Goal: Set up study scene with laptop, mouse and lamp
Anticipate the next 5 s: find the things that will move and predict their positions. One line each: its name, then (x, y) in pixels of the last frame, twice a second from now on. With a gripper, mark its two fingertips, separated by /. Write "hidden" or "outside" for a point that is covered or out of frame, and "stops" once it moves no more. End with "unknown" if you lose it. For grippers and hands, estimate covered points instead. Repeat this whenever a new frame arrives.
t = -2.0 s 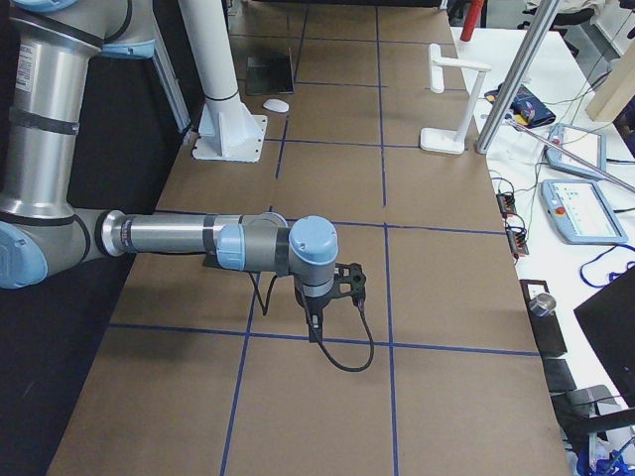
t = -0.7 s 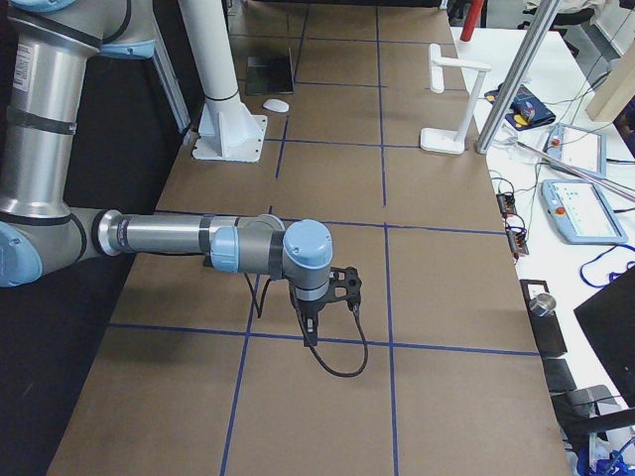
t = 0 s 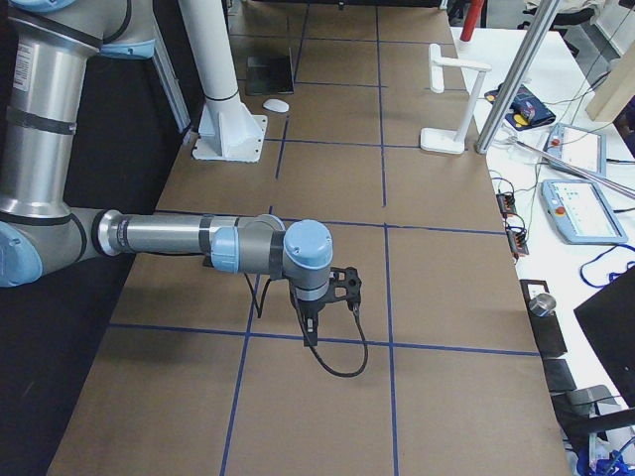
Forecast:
grey laptop: (272, 69) (272, 69) (272, 69) (272, 69) (272, 69) (272, 69) (272, 69) (272, 69) (271, 68) (283, 69) (308, 74)
robot's left gripper: (341, 2)/(339, 9) (325, 11)/(330, 19) (303, 11)/(314, 18) (293, 11)/(310, 16) (285, 13)/(303, 19) (279, 23)/(297, 30) (275, 31)/(294, 37) (276, 37)/(293, 41) (284, 39)/(288, 39) (297, 34)/(298, 34) (325, 38)/(326, 38)

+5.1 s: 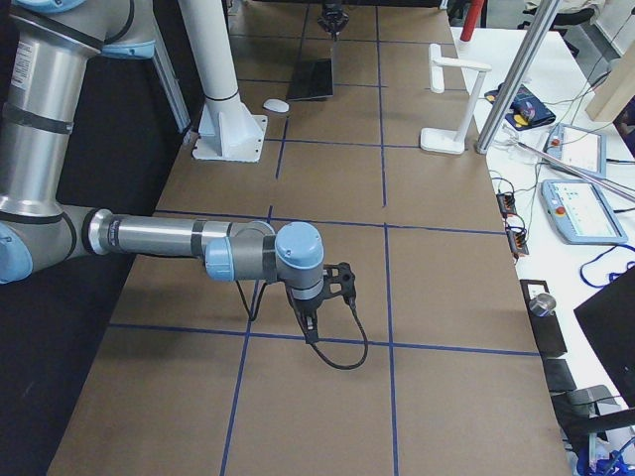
grey laptop: (314, 74) (342, 93) (354, 110) (358, 125) (360, 131) stops
robot's left gripper: (333, 40)/(334, 40) (364, 58)/(366, 58) (379, 75)/(380, 75) (382, 98)/(383, 98) (384, 104)/(385, 103) (385, 103)/(387, 103) (386, 104)/(388, 103) (384, 100)/(399, 97) (370, 87)/(393, 84) (355, 74)/(378, 72) (350, 69)/(372, 69)
robot's right gripper: (307, 303)/(312, 337) (307, 301)/(312, 335) (306, 304)/(310, 339) (304, 305)/(308, 340) (304, 305)/(308, 340) (304, 305)/(307, 339) (304, 305)/(307, 339) (305, 301)/(309, 336) (311, 280)/(314, 314) (309, 255)/(304, 285) (287, 256)/(276, 282)

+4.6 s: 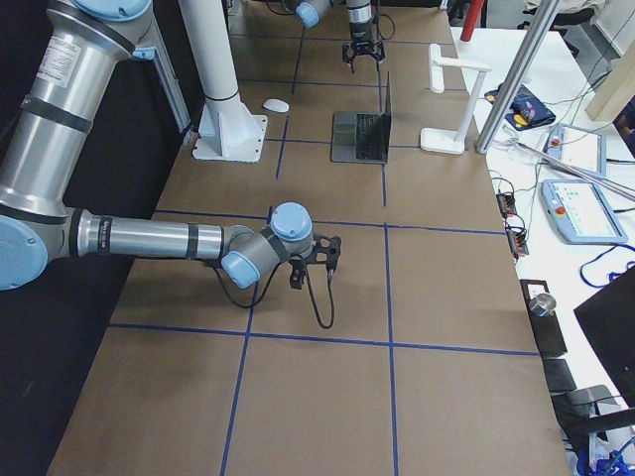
black mouse pad: (230, 256) (230, 256) (230, 256) (230, 256) (230, 256) (232, 252) (241, 236) (255, 221) (293, 208) (331, 196) (365, 186)
robot's left gripper: (354, 73)/(377, 71) (349, 68)/(370, 68) (342, 60)/(359, 62) (342, 59)/(359, 62) (342, 58)/(358, 61) (341, 59)/(358, 61) (342, 58)/(358, 61) (340, 58)/(357, 60) (339, 57)/(355, 59) (335, 58)/(351, 61) (333, 59)/(349, 63)
robot's right gripper: (307, 253)/(301, 282) (282, 257)/(271, 284) (268, 260)/(256, 284) (261, 258)/(251, 279) (256, 262)/(250, 275) (256, 259)/(254, 264) (257, 252)/(256, 252) (287, 225)/(287, 225) (341, 203)/(341, 203) (381, 194)/(381, 195) (389, 189)/(388, 191)

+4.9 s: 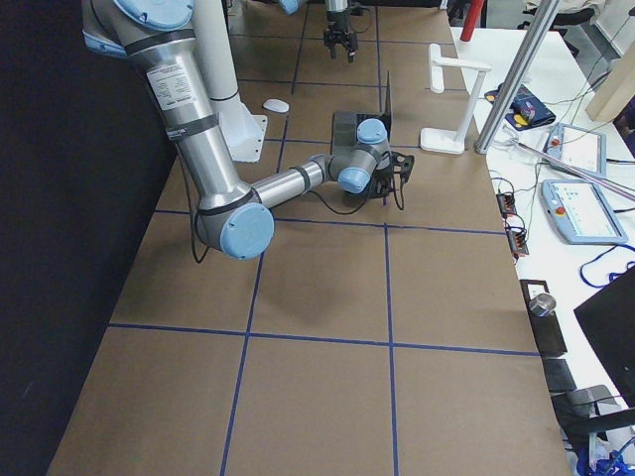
robot's left gripper: (333, 59)/(349, 62) (328, 63)/(343, 68) (320, 70)/(332, 78) (308, 64)/(311, 74) (289, 71)/(285, 82) (281, 78)/(273, 90) (283, 83)/(272, 94) (281, 89)/(271, 100) (282, 96)/(271, 107) stops
robot's right gripper: (388, 190)/(388, 191) (392, 181)/(388, 193) (404, 179)/(396, 203) (405, 197)/(399, 222) (398, 207)/(392, 233) (394, 209)/(388, 235) (389, 210)/(383, 237) stops

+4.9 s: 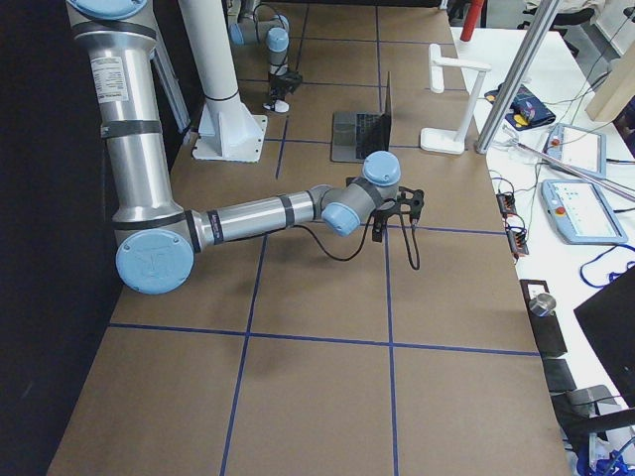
white computer mouse: (276, 105) (282, 106) (288, 108) (302, 123) (319, 147) (334, 167) (345, 182) hidden hidden hidden hidden
robot's left gripper: (281, 100)/(272, 110) (281, 101)/(274, 109) (288, 102)/(282, 109) (304, 115)/(298, 123) (321, 142)/(317, 151) (340, 167)/(338, 177) (348, 177)/(347, 187) (360, 180)/(360, 190) (368, 180)/(367, 190) (368, 179)/(368, 190) (370, 175)/(371, 189)

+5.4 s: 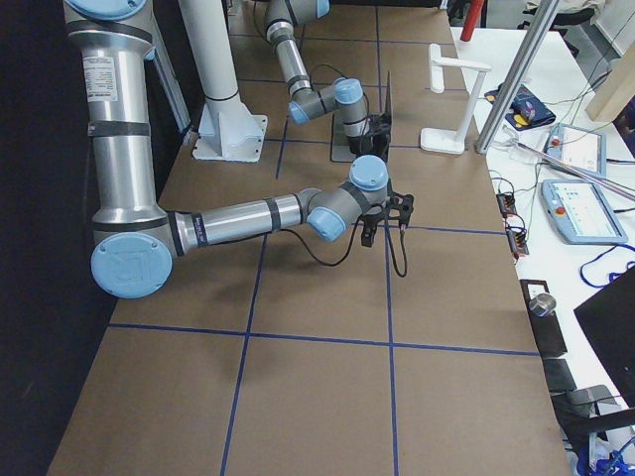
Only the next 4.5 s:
robot's left gripper: (369, 173)/(369, 186) (361, 157)/(361, 169) (355, 120)/(354, 130) (362, 83)/(357, 91) (377, 48)/(369, 57) (383, 4)/(375, 15) outside outside outside outside
robot's right gripper: (377, 214)/(371, 242) (376, 217)/(369, 244) (372, 229)/(366, 258) (362, 252)/(359, 283) (357, 267)/(356, 299) (352, 272)/(350, 304) (344, 292)/(346, 325) (340, 296)/(343, 330) (339, 292)/(343, 325) (333, 285)/(337, 319)

